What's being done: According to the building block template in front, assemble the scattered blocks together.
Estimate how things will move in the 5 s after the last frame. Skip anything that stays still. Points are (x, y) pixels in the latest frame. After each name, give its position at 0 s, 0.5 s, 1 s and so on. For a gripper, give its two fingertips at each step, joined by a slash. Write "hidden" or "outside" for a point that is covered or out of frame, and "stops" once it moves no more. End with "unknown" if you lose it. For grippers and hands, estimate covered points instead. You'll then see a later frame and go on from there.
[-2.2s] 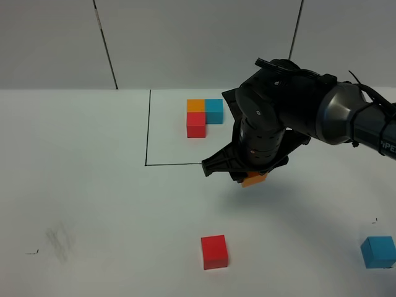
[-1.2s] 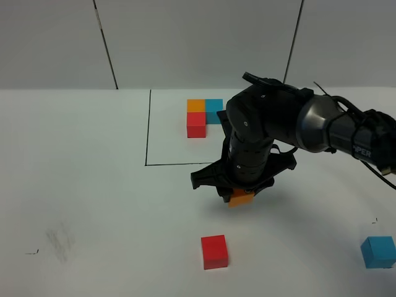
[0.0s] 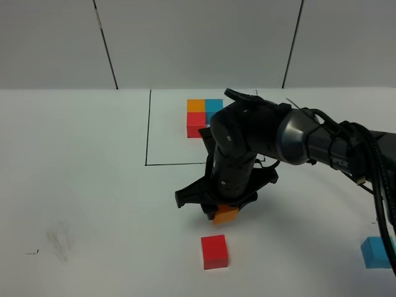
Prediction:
orange cube: (225, 210) (223, 214) (222, 218) (221, 220) (216, 225) (212, 230) (211, 231) (211, 231) (207, 227) stops
black robot gripper: (210, 217)/(239, 208) (209, 220)/(238, 212) (208, 224)/(237, 216) (207, 227)/(236, 219) (202, 231)/(231, 224) (198, 237)/(227, 230) (197, 238)/(226, 231) (197, 238)/(226, 231) (194, 236)/(222, 226) (186, 231)/(232, 214) (198, 204)/(250, 181)

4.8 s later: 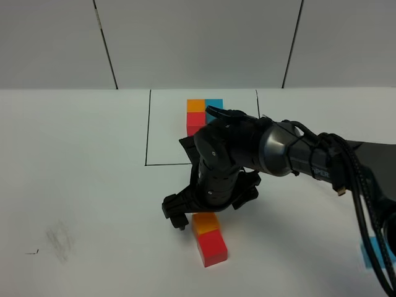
black robot gripper: (181, 228)/(238, 207) (226, 173)/(271, 147) (290, 142)/(333, 116) outside outside (376, 213)/(395, 207) (371, 236)/(395, 231) (370, 246)/(395, 240) (369, 254)/(395, 248) (366, 252)/(395, 245) (361, 250)/(395, 244)

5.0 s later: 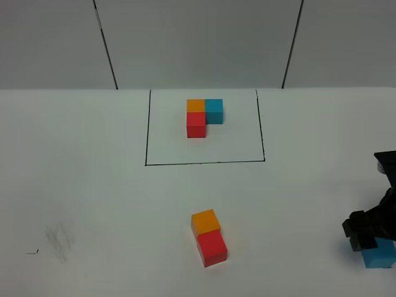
blue cube: (379, 252) (379, 252) (379, 252) (379, 252) (379, 252) (378, 251) (378, 250) (378, 249) (375, 243) (369, 233) (363, 223)
black robot gripper: (361, 249)/(395, 244) (361, 252)/(395, 247) (359, 256)/(395, 251) (360, 260)/(395, 254) (362, 262)/(395, 255) (368, 259)/(395, 253) (370, 257)/(395, 251) (370, 257)/(395, 250) (368, 252)/(390, 242) (363, 245)/(382, 229) (358, 238)/(373, 216)

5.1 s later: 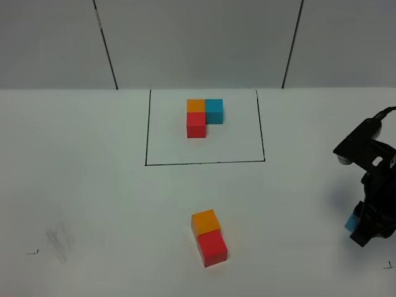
blue cube: (362, 222) (358, 213) (355, 218) (328, 218) (292, 208) (269, 202) (254, 200) (247, 204) (232, 202) (231, 204) (232, 207)
black robot gripper: (358, 236)/(371, 214) (360, 227)/(364, 205) (363, 232)/(356, 209) (338, 231)/(329, 207) (302, 218)/(292, 197) (279, 212)/(268, 192) (264, 209)/(254, 190) (256, 213)/(246, 194) (242, 211)/(232, 192) (240, 213)/(231, 194) (241, 217)/(232, 197)

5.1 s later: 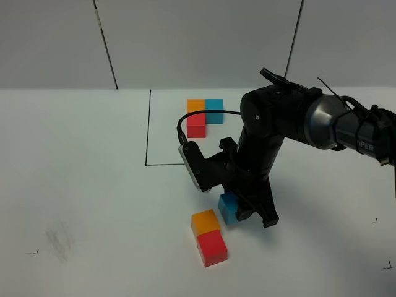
orange cube: (205, 226) (205, 226) (204, 227) (201, 228) (198, 230) (198, 230) (197, 230) (190, 220) stops
red cube: (212, 249) (212, 249) (211, 249) (209, 250) (208, 251) (207, 250) (207, 250) (200, 240) (197, 239) stops
blue cube: (233, 208) (232, 213) (230, 216) (225, 220) (221, 222) (219, 221) (217, 221) (210, 213) stops
black robot gripper: (241, 217)/(233, 197) (240, 221)/(232, 202) (237, 225)/(229, 206) (233, 229)/(224, 209) (229, 231)/(219, 212) (227, 231)/(217, 211) (225, 231)/(215, 211) (218, 223)/(208, 202) (216, 224)/(208, 202) (219, 235)/(206, 196) (221, 232)/(208, 199)

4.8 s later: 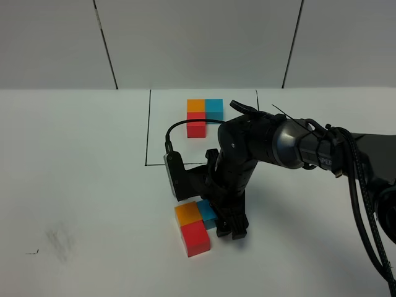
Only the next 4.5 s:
orange cube: (189, 218) (189, 218) (190, 219) (191, 220) (196, 216) (199, 214) (197, 214) (196, 214) (195, 213) (193, 213)
blue cube: (210, 214) (210, 214) (212, 216) (213, 218) (219, 214) (222, 210) (220, 210) (219, 210) (217, 211) (215, 212)
black robot gripper: (221, 234)/(207, 198) (220, 229)/(209, 202) (221, 229)/(212, 206) (223, 230)/(214, 207) (227, 225)/(220, 203) (228, 221)/(222, 200) (226, 221)/(221, 199) (225, 221)/(220, 199) (223, 223)/(218, 201) (222, 224)/(217, 202)

